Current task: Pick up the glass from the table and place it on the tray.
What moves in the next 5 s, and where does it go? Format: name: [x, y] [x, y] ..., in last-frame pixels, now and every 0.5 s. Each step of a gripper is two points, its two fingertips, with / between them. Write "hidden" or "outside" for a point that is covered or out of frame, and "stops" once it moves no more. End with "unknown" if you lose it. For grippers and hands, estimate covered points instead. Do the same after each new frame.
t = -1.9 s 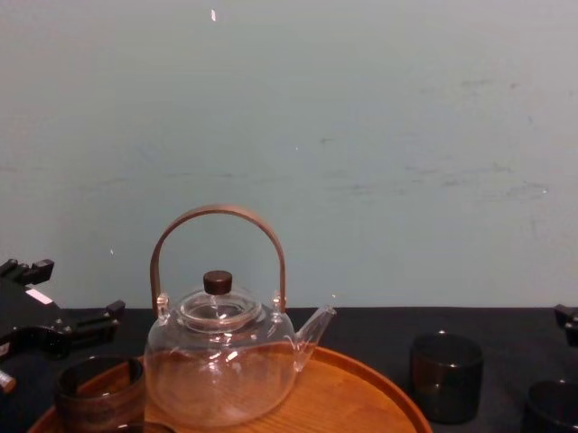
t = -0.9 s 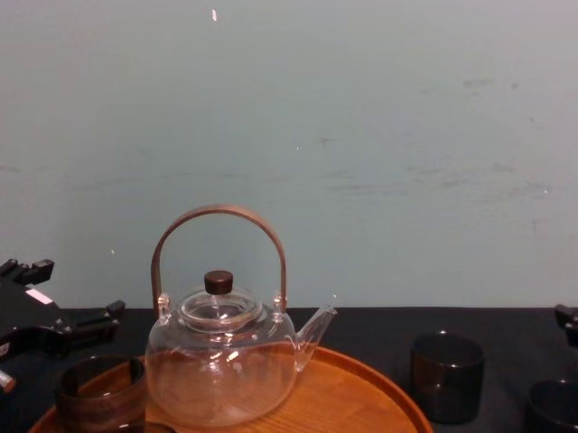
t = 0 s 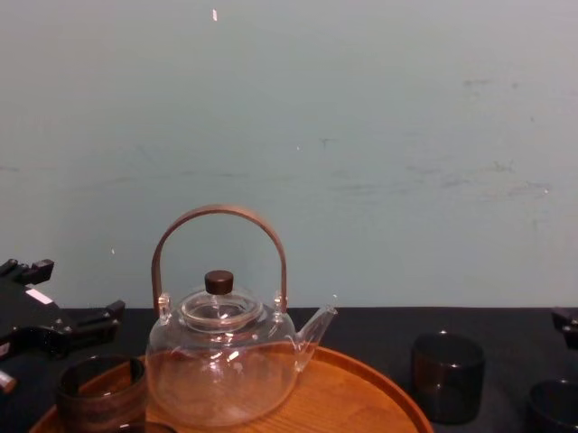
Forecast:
right gripper: [555, 318]/[576, 281] [561, 347]/[576, 309] outside outside outside outside outside outside outside [522, 431]/[574, 403] [521, 431]/[573, 401]

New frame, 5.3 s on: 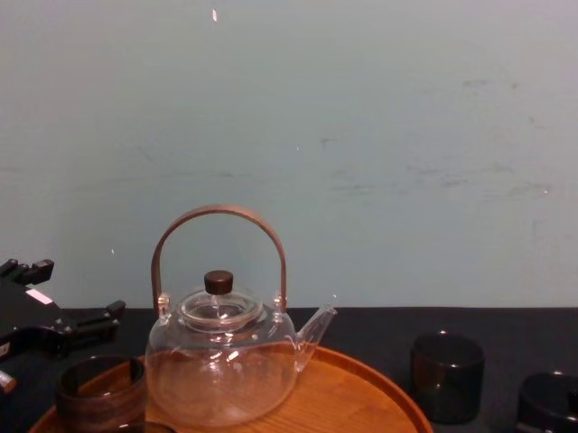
dark tinted glass: [554, 419] [517, 401] [411, 406] [332, 419] [295, 431] [287, 431] stops
right gripper: [520, 431]/[572, 400] [469, 419]/[525, 376] [365, 431]/[418, 377] [291, 431]/[343, 390] [254, 431]/[307, 410] [248, 431]/[300, 425] [260, 418]/[316, 394] [277, 400]/[336, 352] [294, 382]/[357, 309] [442, 366]/[507, 308] [554, 364]/[571, 313]

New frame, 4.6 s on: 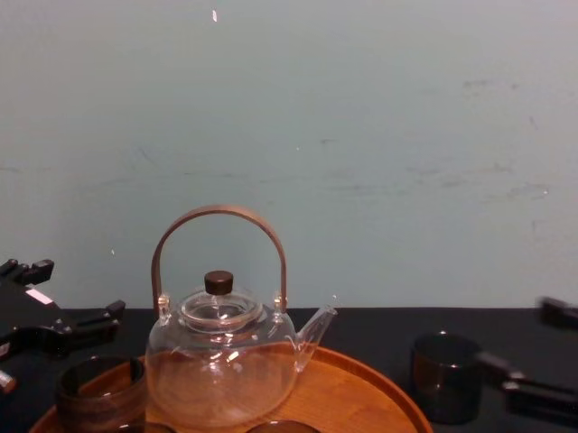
right gripper: [479, 364]/[544, 309] [573, 364]/[576, 314] [553, 379]/[576, 334] [523, 373]/[558, 332] [493, 368]/[537, 331] [463, 363]/[517, 329] [446, 360]/[498, 327] [432, 364]/[481, 333] [423, 368]/[471, 337] [415, 372]/[463, 340] [415, 373]/[462, 343]

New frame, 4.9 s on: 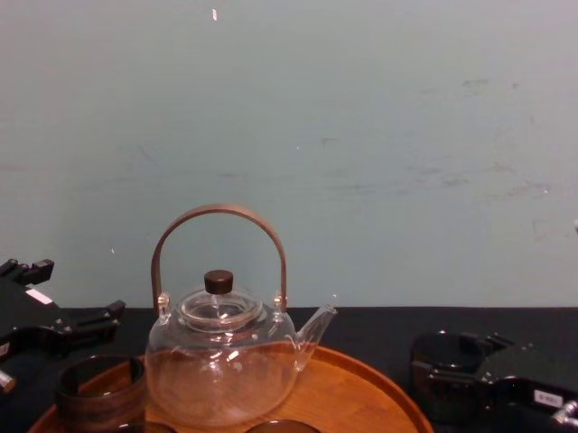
dark tinted glass: [447, 377] [447, 377] [445, 378] [444, 378] [444, 374] [433, 360] [387, 369] [363, 381] [359, 392] [359, 395] [358, 397]
right gripper: [415, 373]/[462, 342] [416, 377]/[460, 346] [418, 377]/[459, 349] [418, 376]/[459, 349] [418, 373]/[459, 345] [405, 361]/[450, 329] [361, 372]/[404, 334] [338, 384]/[380, 345] [334, 396]/[376, 357] [334, 399]/[376, 361] [337, 389]/[381, 348]

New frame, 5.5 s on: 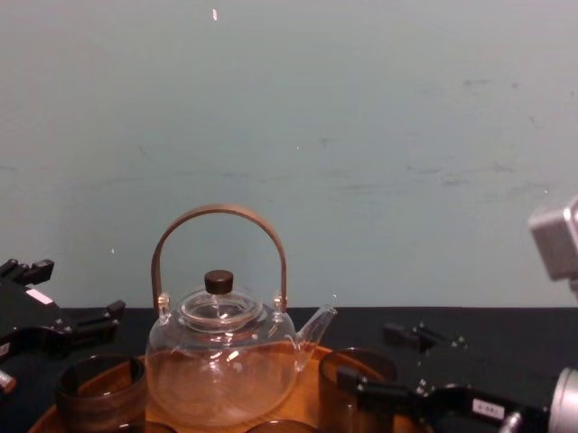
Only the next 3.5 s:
right gripper: [341, 378]/[387, 333] [383, 337]/[431, 290] [476, 329]/[526, 288] [530, 329]/[571, 291] [549, 334]/[576, 297] stops

